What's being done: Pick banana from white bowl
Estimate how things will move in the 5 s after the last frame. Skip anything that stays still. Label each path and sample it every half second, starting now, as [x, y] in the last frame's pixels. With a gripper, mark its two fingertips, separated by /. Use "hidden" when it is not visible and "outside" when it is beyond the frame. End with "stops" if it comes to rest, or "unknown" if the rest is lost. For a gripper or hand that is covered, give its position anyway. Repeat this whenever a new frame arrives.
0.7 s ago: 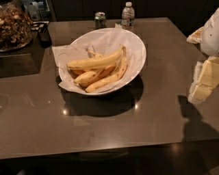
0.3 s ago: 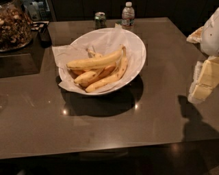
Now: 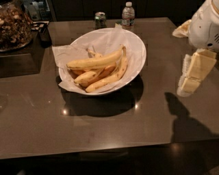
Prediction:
robot gripper: [181, 94]/[173, 34] [155, 82]/[134, 23] [144, 75]/[121, 20] [141, 72]/[122, 20] [138, 69]/[122, 20] [132, 68]/[120, 25] [128, 68]/[116, 26] [121, 70]/[109, 29] [113, 73]/[101, 36] [107, 76]/[96, 40] [107, 76]/[96, 41]

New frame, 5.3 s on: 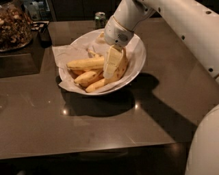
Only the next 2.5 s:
yellow banana: [96, 62] [96, 62] [95, 62] [94, 61] [95, 58] [96, 55]
robot gripper: [107, 77]/[96, 41] [102, 74]/[95, 50] [99, 70]/[96, 55] [99, 69]/[96, 56] [103, 66]/[100, 51] [106, 63]/[103, 47]

